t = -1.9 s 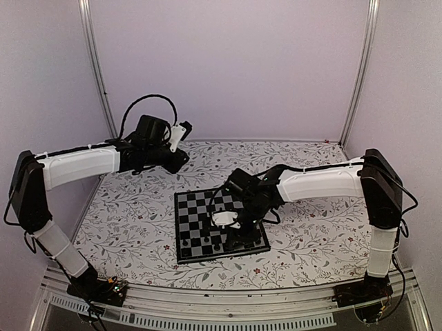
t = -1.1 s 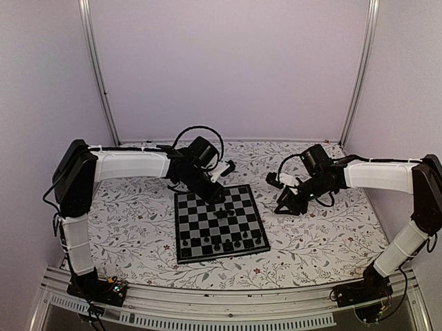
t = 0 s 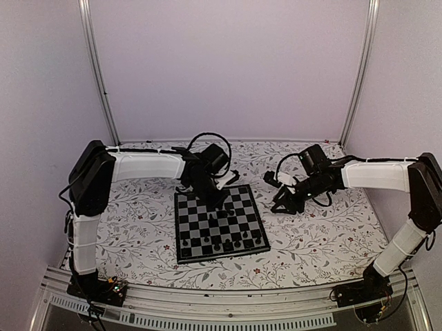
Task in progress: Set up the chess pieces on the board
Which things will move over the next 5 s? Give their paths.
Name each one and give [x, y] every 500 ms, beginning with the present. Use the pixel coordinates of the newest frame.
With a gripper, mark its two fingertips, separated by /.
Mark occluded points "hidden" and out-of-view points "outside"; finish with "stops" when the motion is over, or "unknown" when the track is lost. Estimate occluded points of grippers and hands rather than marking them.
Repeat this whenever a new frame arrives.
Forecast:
black chess pawn: [212, 219] [205, 217] [213, 225] [222, 235] stops
robot's left gripper: [220, 205]/[221, 206] [223, 210]/[224, 211] [225, 225]/[225, 226] [225, 234]/[226, 235] [225, 234]/[226, 236] [221, 229]/[225, 235] [221, 200]/[227, 207] [220, 207]/[226, 213] [222, 209]/[226, 213] [223, 213]/[224, 213] [234, 222]/[235, 223]

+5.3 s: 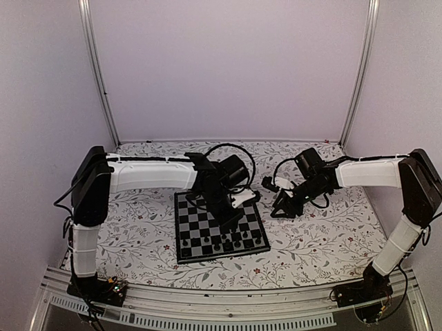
black chess piece: hidden hidden hidden [231, 212] [231, 212] [231, 212] [231, 211] [234, 210] [233, 204] [231, 200] [231, 200]
robot's left gripper: [234, 228]/[235, 229] [234, 232]/[235, 233] [235, 231]/[237, 234] [232, 199]/[237, 206] [201, 176]/[211, 181] [186, 182]/[198, 185] [187, 180]/[199, 182] [198, 184]/[209, 185] [221, 194]/[227, 191] [226, 199]/[232, 195] [232, 199]/[233, 198]
robot's right gripper: [272, 216]/[274, 206] [272, 216]/[274, 206] [272, 216]/[274, 206] [265, 200]/[267, 191] [233, 216]/[237, 206] [229, 216]/[234, 207] [230, 214]/[233, 207] [237, 217]/[240, 212] [234, 204]/[236, 199] stops

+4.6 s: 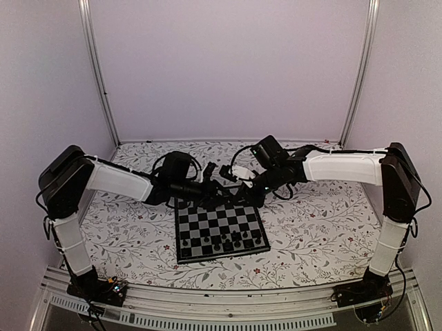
black chess piece: [231, 200] [231, 200] [220, 191] [198, 238] [195, 249] stops
robot's left gripper: [227, 201]/[232, 196] [233, 199]/[233, 198] [216, 188]/[217, 188] [196, 239]/[197, 240] [194, 247]/[195, 248] [193, 250]/[193, 251] [196, 247]/[197, 248] [193, 240]/[200, 247] [201, 198]/[211, 204] [210, 202]/[216, 206] [216, 204]/[220, 207]
robot's right gripper: [234, 204]/[236, 199] [234, 205]/[237, 199] [265, 198]/[270, 188] [272, 197]/[278, 187] stops

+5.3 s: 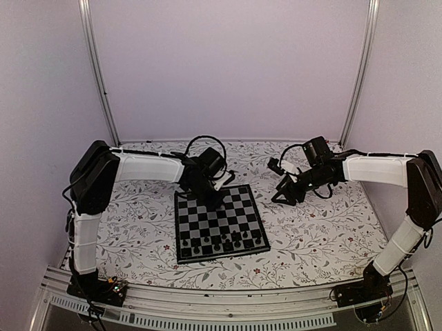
black chess piece: [216, 206] [220, 205] [225, 203] [228, 203] [229, 203] [231, 205] [236, 208] [241, 211] [244, 213] [244, 209] [245, 199]
robot's left gripper: [216, 204]/[219, 206] [212, 199]/[222, 203] [220, 197]/[228, 198] [223, 197]/[231, 199] [229, 198]/[237, 200] [231, 201]/[233, 201] [230, 210]/[231, 211] [236, 213]/[237, 213] [240, 213]/[241, 213] [238, 214]/[240, 214] [228, 183]/[232, 188]
robot's right gripper: [273, 200]/[278, 189] [273, 201]/[278, 190] [273, 201]/[278, 190] [273, 202]/[277, 191] [272, 203]/[277, 192] [272, 203]/[277, 192] [267, 204]/[269, 191] [254, 210]/[252, 193] [246, 221]/[243, 207] [245, 217]/[244, 212] [247, 199]/[247, 195]

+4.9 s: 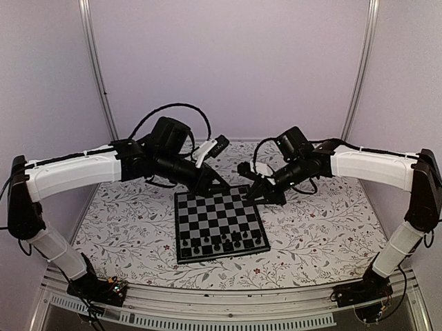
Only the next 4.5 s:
black chess piece: [244, 201] [247, 193] [249, 193] [233, 199] [216, 222] [206, 241] [206, 246] stops
robot's left gripper: [226, 186]/[230, 190] [246, 179]/[250, 188] [249, 186]/[250, 188] [237, 190]/[237, 191] [204, 226]/[204, 228] [205, 236]/[206, 238] [207, 244]/[207, 246] [206, 246]/[209, 251] [206, 208]/[211, 216] [151, 131]/[178, 143]
robot's right gripper: [247, 203]/[247, 198] [248, 197]/[246, 193] [248, 197]/[247, 194] [267, 195]/[267, 185] [280, 201]/[284, 191] [280, 200]/[284, 190] [280, 200]/[284, 190] [280, 201]/[284, 190] [281, 187]/[286, 175] [310, 134]/[328, 120]

